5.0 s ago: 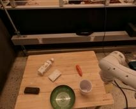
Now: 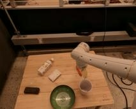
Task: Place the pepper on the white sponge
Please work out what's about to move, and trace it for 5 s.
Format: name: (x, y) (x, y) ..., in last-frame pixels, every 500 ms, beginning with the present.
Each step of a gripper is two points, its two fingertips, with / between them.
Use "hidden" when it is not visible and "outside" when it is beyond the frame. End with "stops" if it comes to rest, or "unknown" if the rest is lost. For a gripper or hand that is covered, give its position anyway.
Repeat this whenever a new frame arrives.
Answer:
robot's right gripper: (85, 76)/(79, 64) (84, 77)/(78, 64) (84, 77)/(78, 65) (84, 78)/(78, 66) (83, 79)/(78, 67) (84, 73)/(80, 61) (82, 65)/(81, 53) (79, 66)/(78, 54) (79, 68)/(78, 56) (78, 67)/(83, 56) (77, 66)/(85, 57)

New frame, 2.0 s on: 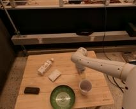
robot's right gripper: (83, 79)/(78, 67) (84, 73)/(80, 61) (82, 65)/(81, 53) (79, 66)/(78, 54) (79, 68)/(78, 56) (78, 67)/(83, 56) (77, 66)/(85, 57) (77, 66)/(85, 57) (75, 65)/(84, 57) (72, 64)/(80, 58) (70, 65)/(79, 59)

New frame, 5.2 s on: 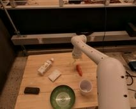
red pepper: (79, 70) (79, 70) (79, 70) (79, 70) (79, 70) (79, 70) (79, 70) (77, 71) stops
robot's right gripper: (71, 65)/(80, 60) (72, 68)/(81, 63) (70, 70)/(80, 65) (69, 71)/(79, 66) (70, 71)/(81, 66) (72, 70)/(82, 66) (73, 70)/(82, 67) (76, 70)/(79, 69) (70, 68)/(72, 67) (65, 68)/(69, 66) (66, 69)/(74, 64)

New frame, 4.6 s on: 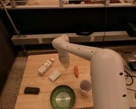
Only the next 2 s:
robot's right gripper: (64, 69)/(69, 66) (66, 68)/(75, 64) (67, 67)/(76, 63) (67, 66)/(76, 63) (69, 65)/(78, 63)

